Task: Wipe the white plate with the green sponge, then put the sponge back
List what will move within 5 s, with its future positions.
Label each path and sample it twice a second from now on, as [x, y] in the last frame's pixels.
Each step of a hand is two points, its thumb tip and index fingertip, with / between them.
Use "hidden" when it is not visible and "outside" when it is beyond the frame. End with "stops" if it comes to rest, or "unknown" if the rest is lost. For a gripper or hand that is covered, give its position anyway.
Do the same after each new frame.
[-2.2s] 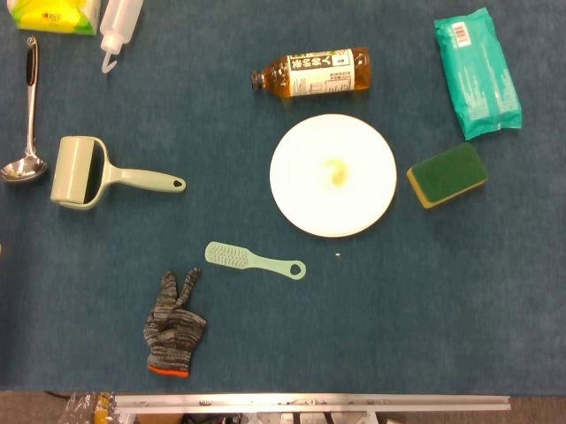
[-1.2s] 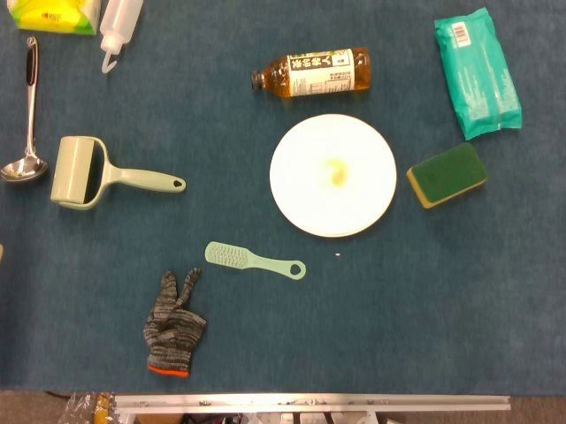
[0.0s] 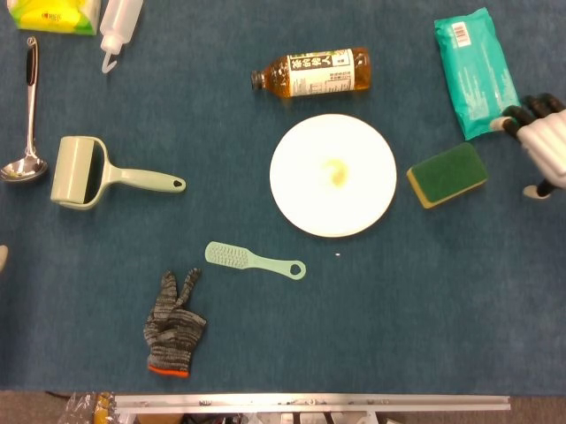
green and yellow sponge: [447, 175] [447, 175] [447, 175] [447, 175] [455, 179] [440, 172] [413, 149] [388, 153] [363, 165] [354, 161] [357, 158]
right robot hand: [526, 191]/[493, 125] [499, 194]/[457, 128] [492, 200]/[449, 135] [483, 201]/[440, 139] [482, 198]/[440, 137] [467, 192]/[426, 131] [438, 170]/[409, 115] [413, 170]/[378, 120] [389, 175]/[356, 129] [377, 171]/[345, 129] [379, 168]/[347, 128]

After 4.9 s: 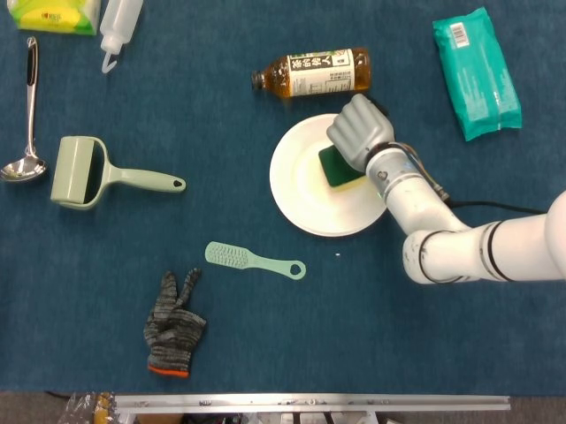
green and yellow sponge: [354, 160] [368, 150] [359, 156] [365, 164] [382, 158] [354, 161] [371, 164] [374, 154] [359, 155] [374, 154] [407, 160]
right robot hand: [377, 170]/[345, 129] [390, 160]/[356, 122] [382, 165]/[347, 127] [388, 173]/[353, 134] [405, 168]/[371, 128] [377, 170]/[342, 132] [394, 173]/[359, 135] [396, 164]/[361, 126] [382, 164]/[346, 127] [397, 164]/[361, 126] [428, 172]/[392, 129]

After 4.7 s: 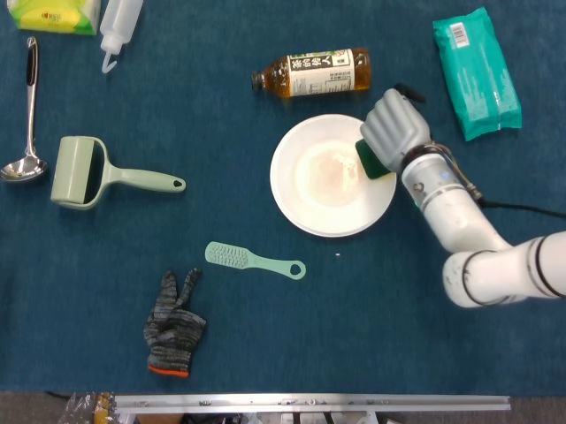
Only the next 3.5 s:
green and yellow sponge: [388, 151] [419, 166] [468, 199] [482, 214] [487, 220] stops
right robot hand: [410, 162]/[375, 123] [440, 179]/[403, 132] [491, 214]/[457, 165] [500, 227]/[460, 168] [505, 227]/[457, 154] outside outside outside
left robot hand: outside outside [2, 257]/[0, 209] [2, 258]/[0, 210] [2, 257]/[0, 209] [3, 244]/[0, 196] [5, 217]/[0, 170] outside

